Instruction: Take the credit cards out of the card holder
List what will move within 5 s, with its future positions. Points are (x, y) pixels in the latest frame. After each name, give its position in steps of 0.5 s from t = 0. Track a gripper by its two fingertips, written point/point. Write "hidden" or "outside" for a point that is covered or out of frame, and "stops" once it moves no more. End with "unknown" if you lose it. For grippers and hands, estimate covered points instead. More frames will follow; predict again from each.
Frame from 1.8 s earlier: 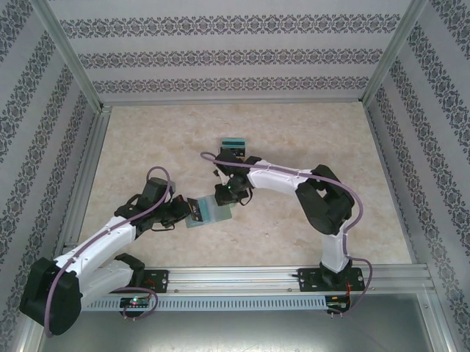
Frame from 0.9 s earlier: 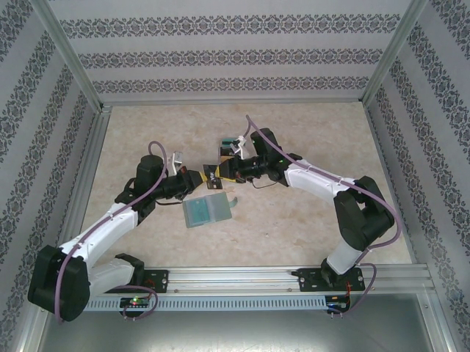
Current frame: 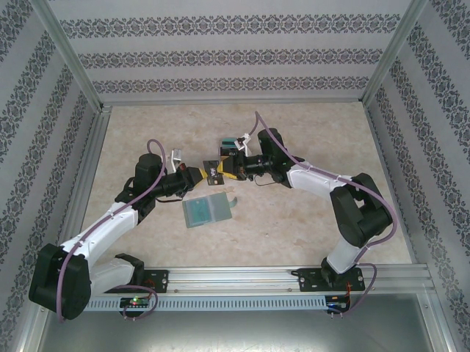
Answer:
black credit card: (214, 173) (213, 175) (228, 148) (231, 152) hidden hidden hidden (233, 153) stops
robot's left gripper: (206, 175)/(206, 175) (202, 180)/(208, 173) (190, 183)/(205, 172) (180, 183)/(198, 173) (179, 184)/(197, 174) (176, 185)/(194, 174) (175, 184)/(193, 173) (175, 185)/(192, 173) (181, 190)/(195, 181) (184, 204)/(194, 197) (189, 210)/(198, 204)
robot's right gripper: (218, 170)/(220, 172) (219, 171)/(219, 172) (233, 147)/(233, 147) (236, 153)/(237, 153) (234, 151)/(234, 151) (233, 154)/(233, 153) (232, 155)/(233, 150) (235, 143)/(236, 138) (235, 146)/(239, 142) (228, 195)/(232, 194) (228, 206)/(230, 205)

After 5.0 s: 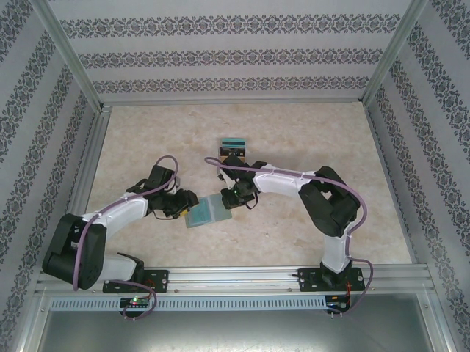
teal credit card: (199, 211) (199, 211) (200, 211) (200, 210) (205, 208) (208, 207) (203, 208) stops
robot's left gripper: (189, 210)/(198, 204) (192, 212)/(199, 207) (190, 212)/(198, 208) (192, 213)/(199, 208) (194, 211)/(210, 201) (196, 210)/(213, 199) (199, 206)/(216, 196) (192, 208)/(211, 198) stops

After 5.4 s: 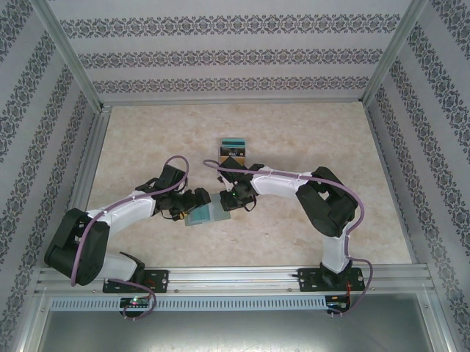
teal credit card: (199, 210) (199, 210) (199, 210) (199, 210) (202, 209) (207, 208) (212, 207) (212, 207) (211, 207) (212, 207) (218, 207)
robot's left gripper: (190, 212)/(208, 203) (189, 210)/(208, 201) (190, 211)/(209, 202) (191, 210)/(210, 201) (191, 211)/(209, 201) (191, 212)/(209, 203) (194, 211)/(213, 201) (195, 210)/(214, 200) (197, 210)/(215, 200) (199, 210)/(216, 200) (202, 209)/(218, 199)

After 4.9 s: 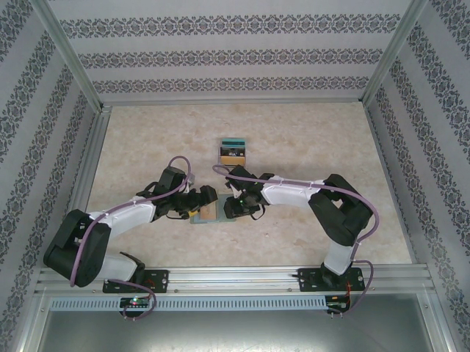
green card holder: (214, 208) (213, 208) (217, 208) (215, 209) (213, 210) (210, 211) (209, 212) (208, 212) (206, 213) stops
robot's left gripper: (201, 209)/(217, 199) (203, 209)/(219, 199) (195, 205)/(211, 198) (203, 209)/(209, 205) (207, 209)/(212, 206) (209, 209)/(213, 207) (210, 210)/(213, 208) (209, 210)/(211, 209) (208, 208)/(208, 208) (205, 212)/(207, 211) (204, 214)/(205, 214)
robot's right gripper: (229, 214)/(238, 213) (230, 214)/(239, 212) (236, 204)/(242, 203) (235, 204)/(236, 204) (230, 207)/(231, 207) (228, 208)/(230, 207) (225, 209)/(227, 208) (225, 209)/(227, 208) (225, 209)/(227, 208) (224, 209)/(227, 208) (220, 210)/(223, 210)

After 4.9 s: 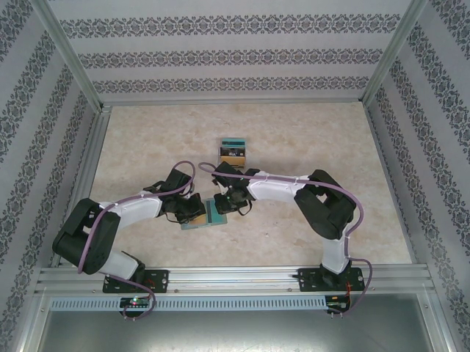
robot's left gripper: (204, 214)/(205, 214) (199, 213)/(200, 212) (195, 215)/(195, 215) (195, 215)/(195, 215) (195, 213)/(198, 212) (200, 215)/(203, 213) (202, 214)/(204, 213) (200, 213)/(200, 213) stops
robot's right gripper: (220, 211)/(223, 210) (218, 211)/(221, 210) (216, 211)/(220, 210) (214, 212)/(217, 211) (213, 212)/(216, 210) stops

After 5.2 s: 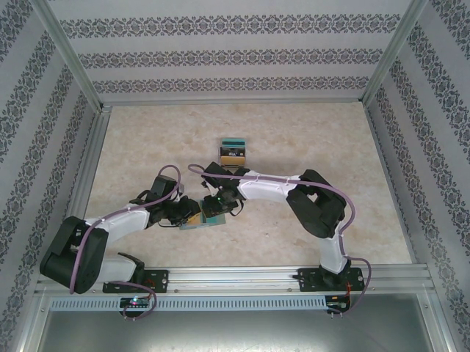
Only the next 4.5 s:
teal credit card: (206, 211) (206, 211) (204, 211) (198, 209) (196, 199) (198, 190) (204, 181) (210, 172) (213, 169) (213, 169)
robot's left gripper: (198, 214)/(201, 211) (201, 214)/(202, 214) (198, 213)/(198, 213) (189, 213)/(189, 213) (185, 205)/(185, 205) (201, 181)/(201, 181) (207, 170)/(207, 170) stops
robot's right gripper: (209, 214)/(216, 212) (209, 214)/(216, 212) (209, 214)/(216, 212) (210, 213)/(217, 211) (214, 196)/(223, 194) (223, 175)/(228, 176) (219, 174)/(223, 176) (221, 172)/(224, 175) (222, 169)/(225, 172) (219, 168)/(222, 171)

